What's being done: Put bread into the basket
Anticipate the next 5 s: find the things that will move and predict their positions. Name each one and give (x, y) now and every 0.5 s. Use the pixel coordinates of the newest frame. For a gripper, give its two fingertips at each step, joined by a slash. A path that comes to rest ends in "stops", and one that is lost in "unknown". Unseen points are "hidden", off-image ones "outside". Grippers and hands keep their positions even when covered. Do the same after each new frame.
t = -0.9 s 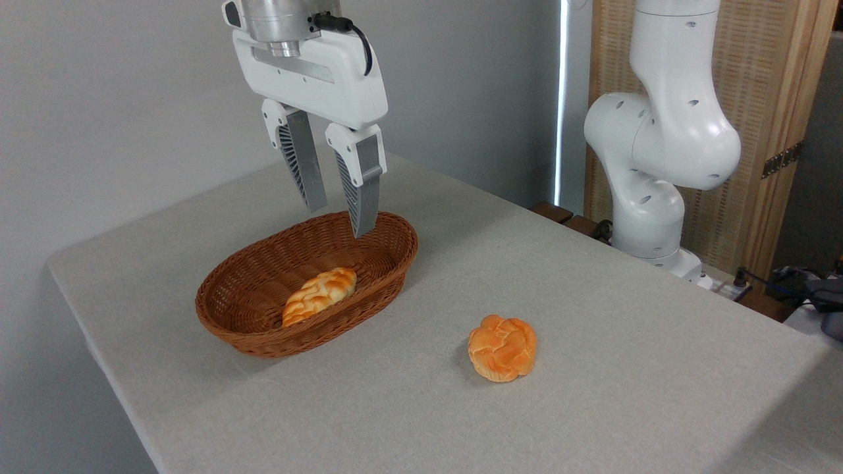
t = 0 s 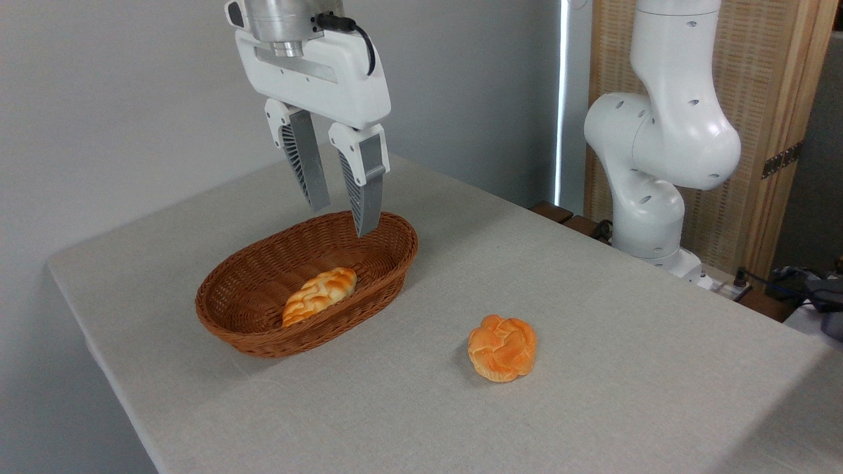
round orange knotted bun: (502, 349) (502, 349) (502, 349) (502, 349) (500, 348) (499, 347) (498, 345) (499, 342) (499, 341) (490, 334) (434, 269)
white gripper with gray fingers: (320, 208)/(365, 236) (362, 225)/(410, 245) (443, 253)/(489, 279) (479, 275)/(515, 312) (484, 296)/(517, 333) (488, 318)/(519, 353) (491, 334)/(520, 370) (493, 333)/(518, 367) (495, 335)/(513, 361) (488, 328)/(502, 349) (431, 262)/(447, 281)

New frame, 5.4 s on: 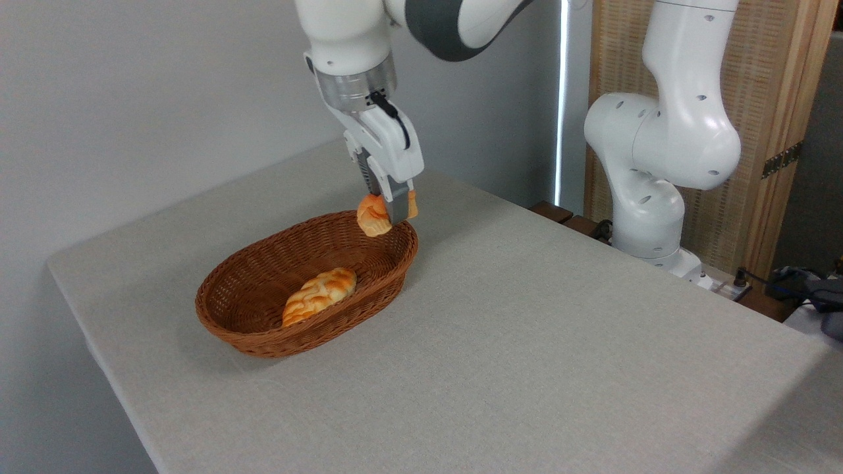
round orange knotted bun: (386, 212) (372, 215) (363, 217) (368, 234) (377, 259) stops
white gripper with gray fingers: (382, 205)/(399, 222) (368, 210)/(386, 227) (359, 213)/(378, 231) (355, 208)/(380, 233) (348, 196)/(379, 230) (339, 183)/(376, 212) (327, 190)/(369, 215) (324, 199)/(367, 225) (324, 206)/(367, 234) stops

